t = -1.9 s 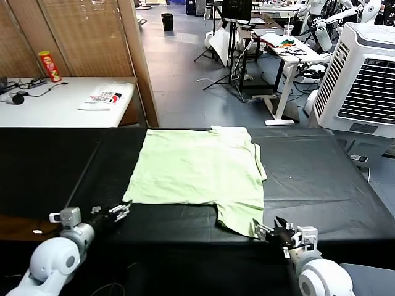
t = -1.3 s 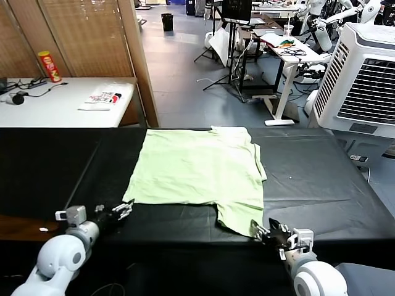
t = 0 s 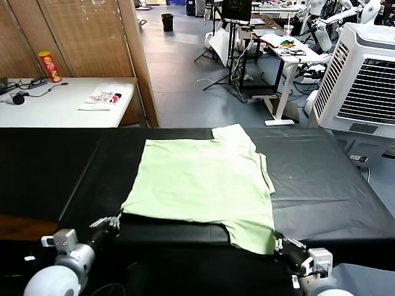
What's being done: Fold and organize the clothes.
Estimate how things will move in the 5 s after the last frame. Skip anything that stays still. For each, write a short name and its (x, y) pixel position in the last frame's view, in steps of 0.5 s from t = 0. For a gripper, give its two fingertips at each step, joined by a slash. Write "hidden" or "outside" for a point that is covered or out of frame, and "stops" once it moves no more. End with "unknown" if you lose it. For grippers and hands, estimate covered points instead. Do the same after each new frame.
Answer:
light green polo shirt: (206, 186) (203, 176) (201, 166) (199, 164) (199, 163) (199, 163) (199, 164) (199, 164) (200, 175) (201, 190) (201, 191)
robot's left gripper: (122, 208)/(124, 208) (125, 188)/(126, 188) (124, 178)/(126, 177) (124, 175)/(126, 175) (130, 174)/(132, 174) (114, 176)/(135, 175) (118, 189)/(138, 188) (130, 188)/(132, 188) (125, 205)/(126, 205) (123, 222)/(125, 222) (106, 228)/(129, 230)
robot's right gripper: (270, 212)/(268, 212) (264, 177)/(262, 178) (257, 164)/(255, 165) (252, 160)/(250, 160) (255, 165)/(252, 165) (270, 177)/(249, 180) (259, 190)/(250, 192) (259, 194)/(258, 195) (267, 215)/(265, 216) (269, 229)/(266, 229) (285, 217)/(260, 222)

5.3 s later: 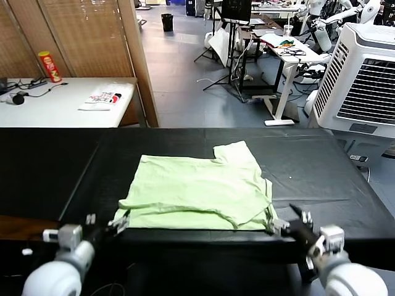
light green polo shirt: (201, 192) (201, 192) (201, 192) (201, 192) (201, 192) (200, 195) (199, 198) (198, 202) (197, 206) (196, 209) (195, 211)
robot's left gripper: (108, 206)/(132, 207) (125, 166)/(145, 165) (133, 158)/(151, 155) (140, 158)/(152, 157) (148, 157)/(149, 157) (145, 159)/(146, 159) (132, 171)/(134, 172) (127, 179)/(129, 179) (124, 193)/(126, 193) (121, 207)/(123, 207) (110, 208)/(130, 211)
robot's right gripper: (288, 182)/(263, 185) (269, 155)/(249, 156) (265, 153)/(246, 153) (255, 155)/(245, 155) (252, 150)/(250, 150) (257, 154)/(255, 154) (262, 164)/(260, 165) (263, 177)/(261, 178) (260, 187)/(259, 187) (260, 193)/(258, 193) (279, 183)/(260, 188)

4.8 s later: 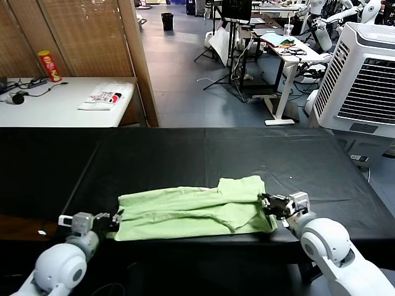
light green polo shirt: (195, 211) (195, 211) (195, 211) (195, 211) (195, 209) (195, 204) (194, 205) (194, 205) (194, 205) (172, 203) (148, 199)
robot's left gripper: (117, 210)/(126, 212) (107, 194)/(131, 194) (116, 193)/(138, 191) (118, 197)/(139, 195) (132, 194)/(134, 194) (131, 183)/(138, 183) (107, 179)/(130, 178) (111, 202)/(132, 198) (124, 205)/(131, 204) (115, 198)/(117, 198) (70, 188)/(73, 189)
robot's right gripper: (266, 191)/(257, 193) (278, 173)/(256, 176) (269, 176)/(249, 177) (268, 178)/(249, 179) (260, 179)/(258, 179) (261, 179)/(254, 179) (270, 175)/(249, 177) (267, 174)/(245, 177) (266, 175)/(245, 178) (267, 174)/(245, 177) (267, 177)/(245, 180)

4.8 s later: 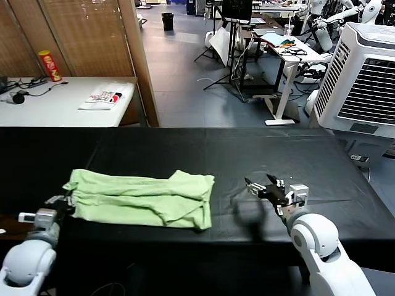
light green polo shirt: (142, 199) (156, 198) (167, 199) (173, 200) (179, 202) (179, 202) (179, 202) (180, 202) (176, 200) (144, 193) (110, 180)
robot's left gripper: (76, 190)/(79, 191) (107, 187)/(110, 187) (171, 193)/(173, 193) (183, 193)/(185, 193) (192, 193)/(206, 192) (143, 187)/(165, 186) (131, 190)/(151, 186) (139, 202)/(153, 194) (149, 201)/(150, 200) (117, 189)/(119, 188) (65, 158)/(68, 158)
robot's right gripper: (266, 175)/(245, 178) (271, 181)/(248, 184) (272, 185)/(249, 187) (268, 185)/(246, 188) (255, 183)/(234, 187) (223, 177)/(204, 187) (227, 170)/(206, 179) (234, 164)/(212, 172) (235, 164)/(213, 171) (251, 171)/(228, 177) (248, 176)/(226, 182)

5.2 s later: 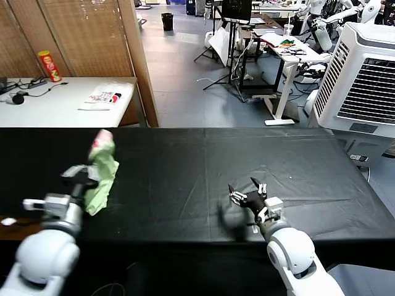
light green polo shirt: (101, 174) (158, 192) (165, 200) (165, 200) (165, 200) (166, 198) (179, 189) (189, 184) (192, 184) (196, 184) (196, 184)
robot's left gripper: (81, 156)/(84, 156) (176, 189)/(183, 191) (167, 191)/(190, 200) (155, 192)/(178, 198) (153, 195)/(176, 201) (149, 199)/(173, 203) (148, 201)/(172, 205) (147, 204)/(170, 208) (146, 204)/(170, 207) (133, 197)/(157, 199) (115, 213)/(141, 214)
robot's right gripper: (250, 178)/(227, 184) (242, 190)/(221, 196) (225, 201)/(205, 203) (212, 203)/(195, 198) (211, 206)/(198, 197) (203, 201)/(200, 200) (212, 169)/(210, 169) (236, 161)/(221, 167) (243, 174)/(225, 183) (260, 163)/(236, 168) (283, 217)/(256, 221)

